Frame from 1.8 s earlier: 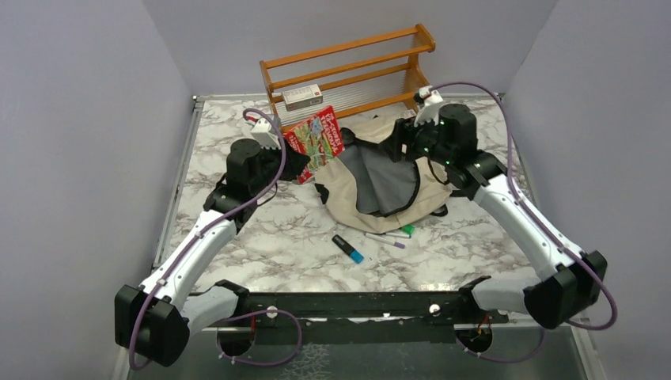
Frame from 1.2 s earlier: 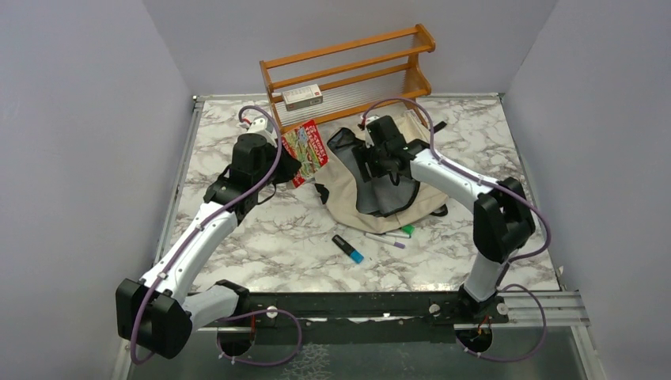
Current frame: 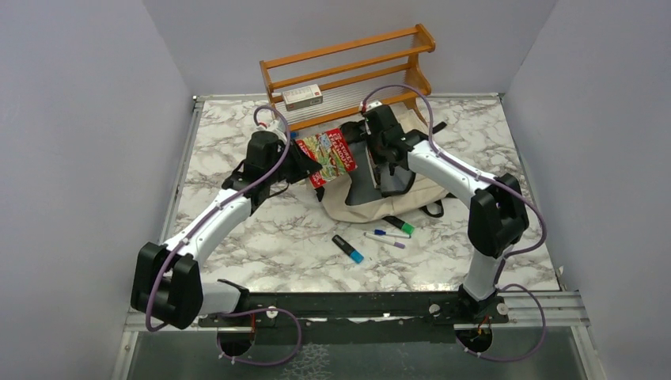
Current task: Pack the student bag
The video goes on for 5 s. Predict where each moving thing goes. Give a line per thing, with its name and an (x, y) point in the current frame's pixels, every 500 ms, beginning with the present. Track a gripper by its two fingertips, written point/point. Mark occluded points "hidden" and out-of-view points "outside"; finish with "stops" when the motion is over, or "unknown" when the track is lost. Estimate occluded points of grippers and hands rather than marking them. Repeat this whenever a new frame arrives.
red illustrated book: (327, 157) (340, 156) (352, 158) (364, 164) stops
robot's left gripper: (319, 167)/(321, 165) (332, 163)/(334, 162) (357, 165)/(358, 164) (376, 160)/(378, 159) (386, 155)/(388, 154) (375, 162)/(389, 155) (358, 162)/(380, 157) (342, 157)/(365, 154) (315, 161)/(342, 158) (306, 169)/(333, 166) (302, 161)/(329, 158)
robot's right gripper: (378, 153)/(378, 153) (373, 147)/(373, 147) (368, 150)/(368, 150) (369, 152)/(369, 152) (371, 151)/(371, 151) (372, 151)/(372, 151) (371, 152)/(371, 152) (371, 155)/(371, 155) (370, 157)/(370, 157) (369, 163)/(369, 163) (369, 167)/(369, 167)

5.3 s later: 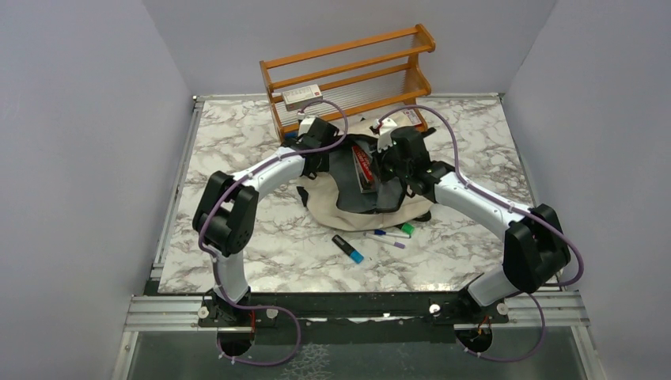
robot's left gripper: (294, 166)/(316, 166) (294, 163)/(295, 163) (296, 158)/(296, 158) (291, 162)/(306, 163) (300, 176)/(319, 175) (306, 179)/(307, 178) stops
robot's right gripper: (370, 167)/(370, 167) (370, 168)/(370, 168) (369, 169)/(369, 169) (368, 170)/(368, 170) (367, 172)/(367, 172) (364, 173)/(368, 171) (367, 156)/(385, 147) (380, 172)/(398, 164) (386, 176)/(388, 175) (374, 165)/(374, 165) (337, 184)/(338, 184)

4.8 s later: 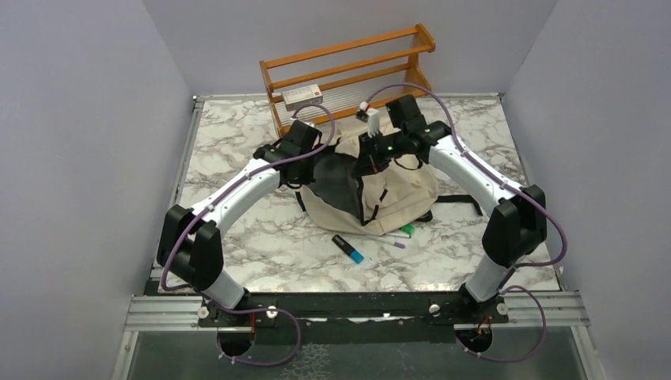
robot's left gripper: (306, 179)/(306, 179) (306, 181)/(306, 181) (307, 182)/(307, 182) (301, 179)/(303, 179) (298, 178)/(305, 179) (298, 178)/(305, 179) (300, 165)/(318, 167) (341, 173)/(358, 177) (363, 195)/(379, 201) (367, 207)/(381, 211) (369, 214)/(379, 217)
robot's right gripper: (352, 175)/(352, 175) (326, 179)/(326, 179) (321, 173)/(321, 173) (335, 201)/(335, 200) (317, 198)/(320, 196) (329, 178)/(338, 173) (373, 174)/(389, 173) (387, 193)/(403, 202) (399, 206)/(412, 218) (398, 215)/(411, 228) (396, 213)/(409, 226)

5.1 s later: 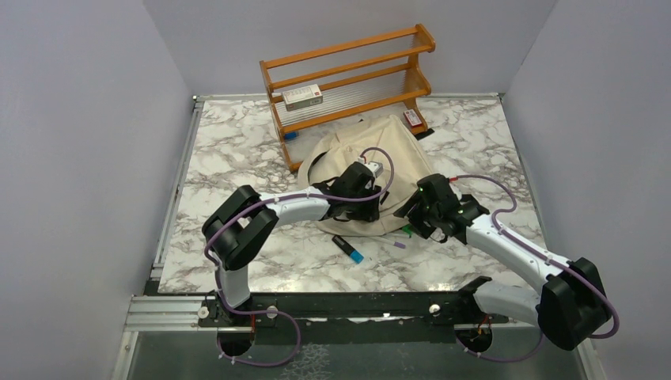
robot's left gripper: (370, 214)/(379, 217) (373, 211)/(381, 214) (377, 212)/(377, 212) (379, 203)/(379, 203) (378, 205)/(378, 205) (375, 211)/(377, 212) (374, 209)/(374, 209) (365, 203)/(365, 203) (356, 199)/(356, 199) (338, 202)/(338, 202) (312, 195)/(312, 195)
robot's right gripper: (396, 212)/(409, 226) (394, 213)/(407, 225) (393, 213)/(406, 225) (386, 213)/(400, 229) (391, 217)/(394, 220) (392, 217)/(392, 218) (392, 216)/(393, 217) (395, 214)/(395, 215) (397, 211)/(398, 211) stops

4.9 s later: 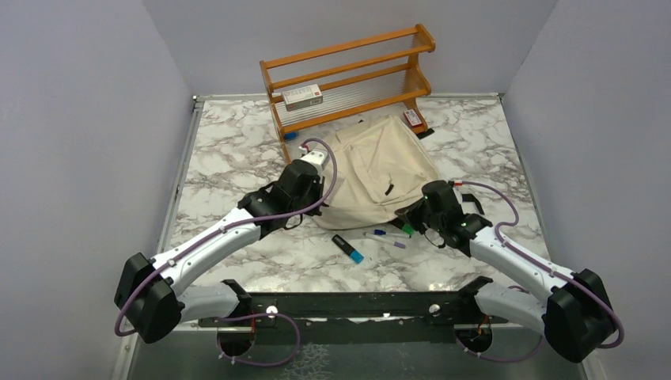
robot's left gripper: (321, 199)/(321, 199) (300, 187)/(300, 187) (297, 172)/(297, 172) (310, 164)/(310, 164) (314, 167)/(314, 167) (317, 167)/(317, 167) (317, 166)/(317, 166) (318, 166)/(318, 166) (318, 164)/(318, 164) (311, 162)/(324, 164) (312, 168)/(320, 168)
robot's right gripper: (400, 211)/(400, 211) (400, 212)/(400, 212) (400, 211)/(400, 211) (399, 200)/(410, 205) (362, 193)/(372, 184) (332, 184)/(335, 172) (317, 182)/(319, 172) (314, 181)/(315, 175) stops

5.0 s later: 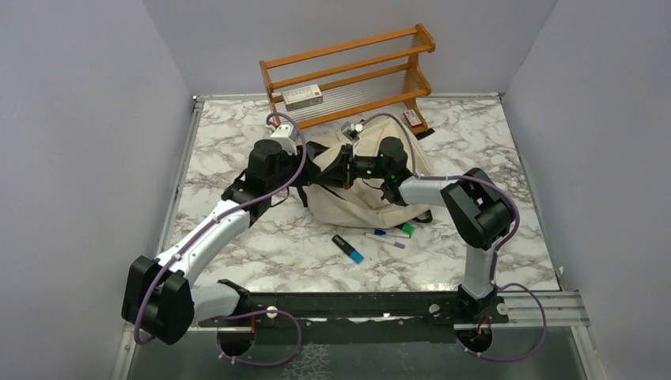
beige backpack: (370, 173) (370, 173) (370, 173) (370, 174) (370, 174) (370, 175) (370, 176) (373, 182) (375, 186) stops
robot's left gripper: (312, 168)/(320, 169) (319, 168)/(319, 168) (319, 169)/(319, 169) (319, 170)/(319, 170) (319, 171)/(319, 171) (319, 172)/(319, 172) (310, 157)/(310, 157) (308, 135)/(308, 135) (312, 121)/(312, 121) (297, 154)/(312, 153) (303, 168)/(319, 166)
robot's right gripper: (314, 180)/(314, 180) (314, 180)/(314, 180) (318, 182)/(320, 174) (326, 194)/(329, 184) (324, 200)/(326, 194) (329, 203)/(329, 203) (334, 205)/(334, 205) (340, 213)/(340, 213) (347, 222)/(347, 220) (338, 215)/(342, 205) (321, 197)/(331, 191)

